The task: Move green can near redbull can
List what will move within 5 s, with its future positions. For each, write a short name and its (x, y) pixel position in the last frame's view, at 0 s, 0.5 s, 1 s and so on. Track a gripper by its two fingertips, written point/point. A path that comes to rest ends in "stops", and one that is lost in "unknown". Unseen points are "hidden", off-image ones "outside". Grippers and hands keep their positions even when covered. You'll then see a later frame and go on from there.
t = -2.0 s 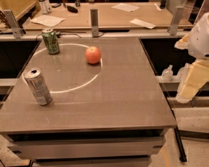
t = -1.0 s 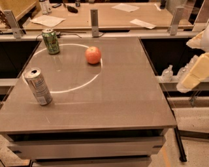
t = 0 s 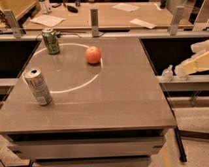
robot gripper: (176, 71)/(193, 48) (177, 67)/(193, 47) (178, 65)/(193, 46) (170, 64)/(186, 46) (155, 64)/(171, 45) (152, 64)/(169, 44) (143, 61)/(164, 42) (131, 61)/(148, 38) (116, 62)/(133, 37) (103, 61)/(123, 37) (96, 58)/(120, 35)

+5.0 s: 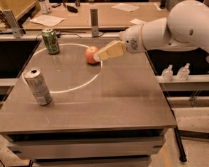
robot gripper: (96, 58)/(120, 35) (93, 56)/(116, 35) (86, 50)/(105, 34) (79, 45)/(96, 31) (70, 41)/(86, 30) (63, 42)/(77, 31) (58, 43)/(71, 31) (51, 45)/(64, 32) (44, 47)/(58, 34) (42, 47)/(55, 33) (43, 49)/(55, 34)

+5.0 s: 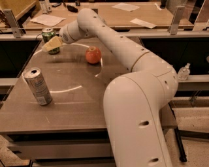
green can: (51, 41) (51, 41) (51, 41) (52, 41) (55, 39) (66, 33) (74, 30) (78, 41) (78, 45) (75, 47) (72, 51)
robot gripper: (43, 49)/(55, 34) (41, 48)/(53, 34) (38, 45)/(48, 33) (40, 41)/(45, 31) (45, 38)/(47, 29) (56, 32)/(59, 23) (64, 27)/(67, 19) (65, 38)/(69, 29) (64, 42)/(68, 33) (61, 44)/(65, 34) (58, 48)/(62, 38)

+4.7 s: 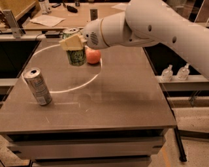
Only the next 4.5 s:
green can: (74, 47) (71, 53) (66, 61) (62, 69) (59, 76) (60, 79) stops
silver redbull can: (38, 86) (38, 86) (38, 86) (38, 86) (38, 86) (38, 86) (38, 86) (38, 86) (36, 88) (34, 90)
robot gripper: (60, 44)/(64, 35) (56, 50)/(61, 40) (51, 58)/(58, 48) (47, 67)/(54, 56) (45, 75)/(51, 63) (46, 79)/(52, 67) (46, 79)/(53, 68) (45, 80)/(53, 67) (43, 85)/(58, 65) (42, 89)/(62, 64)

